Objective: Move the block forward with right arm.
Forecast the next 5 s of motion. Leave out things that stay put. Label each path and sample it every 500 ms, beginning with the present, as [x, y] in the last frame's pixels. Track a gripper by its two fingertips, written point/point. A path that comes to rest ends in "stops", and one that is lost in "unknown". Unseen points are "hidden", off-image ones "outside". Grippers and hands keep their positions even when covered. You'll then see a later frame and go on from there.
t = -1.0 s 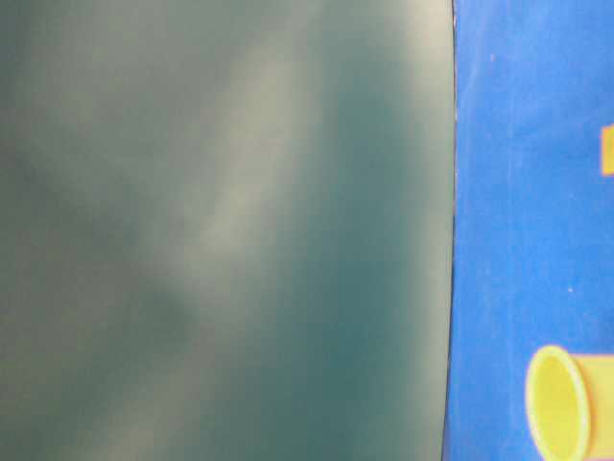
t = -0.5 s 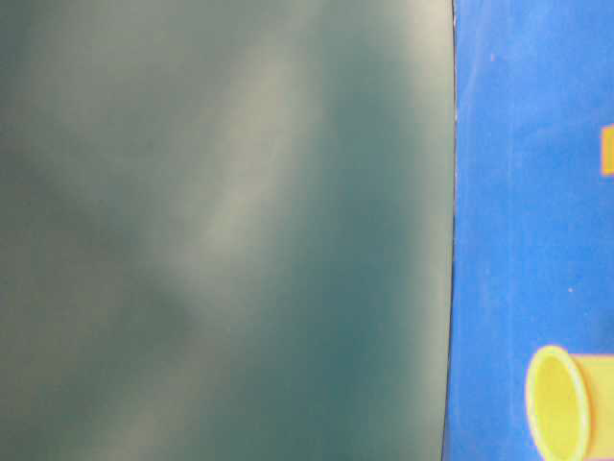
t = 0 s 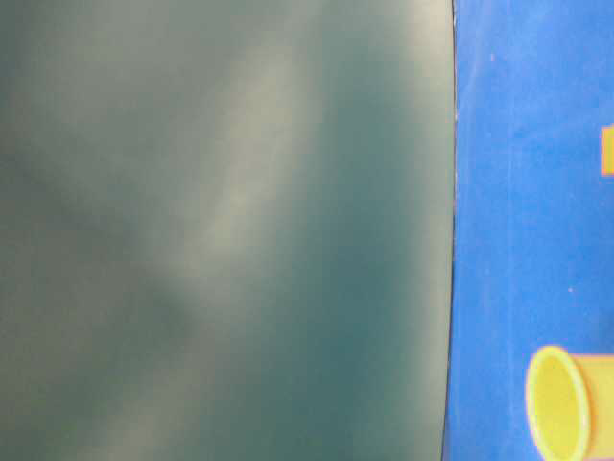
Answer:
orange block: [610, 150] [610, 150] [610, 150] [610, 150] [610, 150] [610, 150] [610, 150] [564, 133] [423, 84] [286, 57] hidden
black robot gripper: outside [306, 55]/[297, 61] [445, 116]/[420, 127] [550, 136]/[511, 151] [602, 139]/[573, 155] [612, 153]/[603, 164] [612, 156]/[609, 167] [579, 139]/[555, 153] [441, 90]/[409, 107] [298, 62]/[273, 85] outside

